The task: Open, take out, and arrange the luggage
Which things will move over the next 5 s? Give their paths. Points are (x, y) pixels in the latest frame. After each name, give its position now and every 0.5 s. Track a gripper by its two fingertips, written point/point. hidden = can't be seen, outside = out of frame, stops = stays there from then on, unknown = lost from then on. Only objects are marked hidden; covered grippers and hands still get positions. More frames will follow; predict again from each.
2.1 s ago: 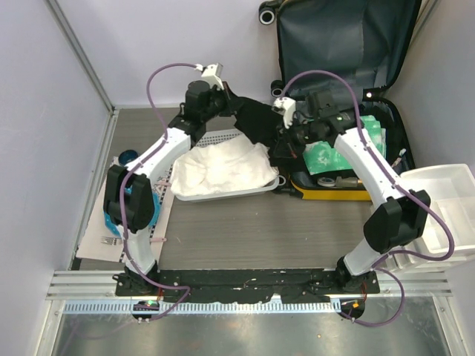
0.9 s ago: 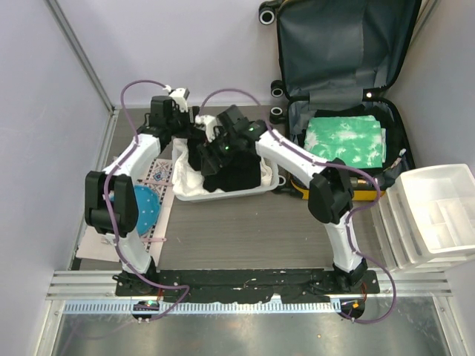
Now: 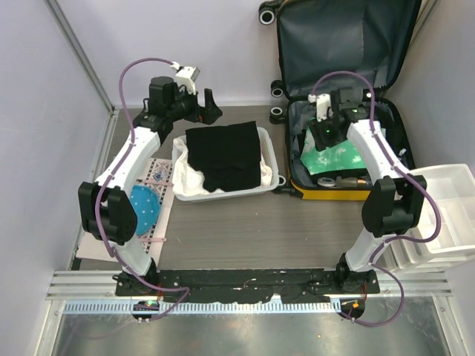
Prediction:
green tie-dye garment: (343, 144) (344, 143) (345, 143) (345, 140) (345, 140) (346, 140) (345, 141) (338, 138) (324, 131) (319, 131) (302, 130)
robot's left gripper: (200, 106)/(220, 111) (198, 112)/(219, 115) (199, 113)/(220, 114) (242, 102)/(259, 104) (301, 127)/(315, 119) (310, 135)/(324, 122) (319, 143)/(333, 130) (321, 137)/(321, 136) (297, 125)/(298, 124) (293, 127)/(295, 126) (283, 125)/(285, 125)
robot's right gripper: (317, 149)/(329, 144) (300, 169)/(311, 162) (312, 164)/(312, 163) (331, 137)/(331, 137) (341, 137)/(341, 137) (343, 140)/(344, 139) (340, 144)/(341, 144) (337, 140)/(352, 136) (355, 143)/(371, 146) (348, 140)/(361, 145) (343, 141)/(357, 147)

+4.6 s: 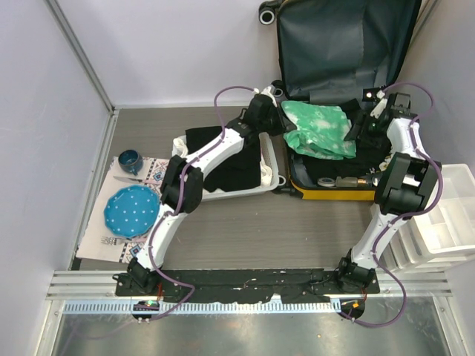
green tie-dye garment: (318, 131) (296, 129) (275, 135) (239, 148) (231, 151) stops
robot's left gripper: (292, 127)/(294, 126) (273, 123)/(274, 122) (254, 129)/(255, 128) (205, 152)/(206, 152) (195, 159)/(205, 159) (182, 125)/(202, 132) (191, 126)/(209, 131) (200, 127)/(218, 131) (206, 123)/(223, 127) (212, 120)/(230, 125) (223, 121)/(239, 127)
robot's right gripper: (346, 140)/(360, 146) (343, 142)/(357, 148) (337, 136)/(351, 142) (327, 134)/(341, 139) (329, 133)/(343, 135) (319, 142)/(334, 136) (327, 161)/(341, 152) (333, 167)/(347, 158) (345, 158)/(346, 157) (345, 162)/(353, 157) (339, 147)/(340, 147)

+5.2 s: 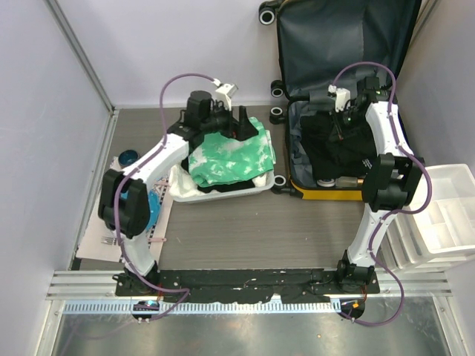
black drawstring shorts: (338, 145) (334, 142) (331, 141) (327, 139) (313, 139) (311, 139) (301, 136) (270, 137) (227, 144) (220, 145) (217, 148)
robot's left gripper: (243, 126)/(259, 132) (292, 144)/(307, 147) (297, 139)/(313, 140) (305, 139)/(306, 139) (285, 132)/(286, 132) (286, 134)/(287, 134) (284, 126)/(284, 126) (238, 117)/(239, 117) (201, 145)/(201, 145) (179, 150)/(191, 148) (163, 126)/(179, 124)
robot's right gripper: (330, 142)/(330, 142) (313, 134)/(314, 134) (304, 133)/(305, 133) (300, 128)/(303, 129) (314, 144)/(330, 139) (299, 163)/(312, 149) (303, 136)/(303, 136) (255, 139)/(256, 138) (209, 162)/(209, 162) (193, 170)/(198, 157) (217, 128)/(227, 118)

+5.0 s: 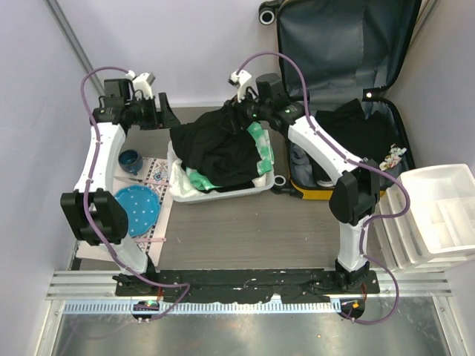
robot's left gripper: (164, 124)/(180, 122) (202, 133)/(217, 137) (208, 142)/(222, 150) (213, 147)/(214, 147) (213, 150)/(213, 150) (210, 151)/(210, 151) (203, 168)/(203, 168) (201, 176)/(208, 185) (196, 140)/(210, 157) (202, 132)/(218, 143) (205, 129)/(221, 139)
robot's right gripper: (219, 127)/(229, 117) (219, 117)/(233, 112) (221, 112)/(235, 109) (224, 113)/(241, 111) (225, 109)/(235, 109) (241, 112)/(241, 112) (253, 135)/(253, 135) (253, 156)/(258, 155) (279, 123)/(294, 119) (316, 159)/(334, 153) (319, 163)/(327, 160)

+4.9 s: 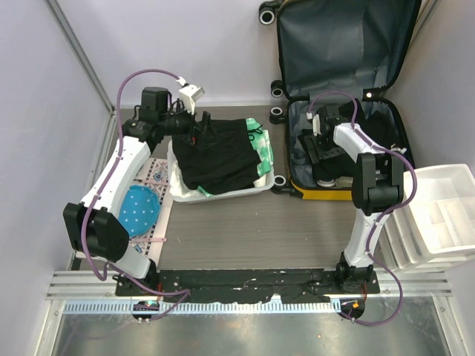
black floral-print shirt: (355, 141) (353, 141) (353, 141) (353, 142) (352, 142) (351, 142) (347, 143) (344, 143) (342, 144) (339, 144) (334, 148)
robot's left gripper: (203, 129)/(220, 139) (212, 128)/(228, 138) (246, 135)/(261, 143) (249, 135)/(265, 140) (242, 135)/(258, 140) (241, 134)/(257, 140) (275, 133)/(290, 143) (303, 146)/(319, 153) (310, 153)/(311, 153) (309, 146)/(309, 146) (306, 151)/(306, 151)
robot's right gripper: (316, 165)/(332, 159) (332, 153)/(333, 153) (337, 141)/(346, 142) (303, 160)/(322, 155) (309, 159)/(326, 154) (317, 157)/(317, 157) (319, 145)/(319, 146) (312, 134)/(313, 134) (307, 136)/(307, 136) (309, 125)/(321, 131) (313, 116)/(330, 119)

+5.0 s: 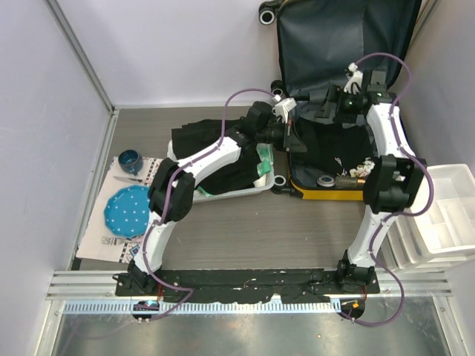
black floral-print shirt: (335, 147) (324, 157) (321, 159) (321, 159) (319, 158) (308, 153) (279, 140) (254, 137) (240, 146) (226, 155) (224, 155)
robot's left gripper: (307, 150)/(307, 150) (289, 165)/(289, 165) (283, 170)/(283, 170) (282, 171)/(282, 171) (282, 170)/(282, 170) (281, 159)/(281, 159) (249, 143)/(249, 143) (197, 146)/(198, 146) (180, 177)/(180, 177) (168, 162)/(188, 167) (219, 172)/(225, 189)
robot's right gripper: (315, 116)/(332, 120) (288, 127)/(304, 131) (284, 134)/(296, 137) (285, 135)/(297, 140) (293, 137)/(293, 138) (292, 114)/(292, 114) (255, 92)/(255, 92) (209, 93)/(209, 93) (192, 132)/(192, 132) (182, 124)/(195, 122) (253, 86)/(268, 85)

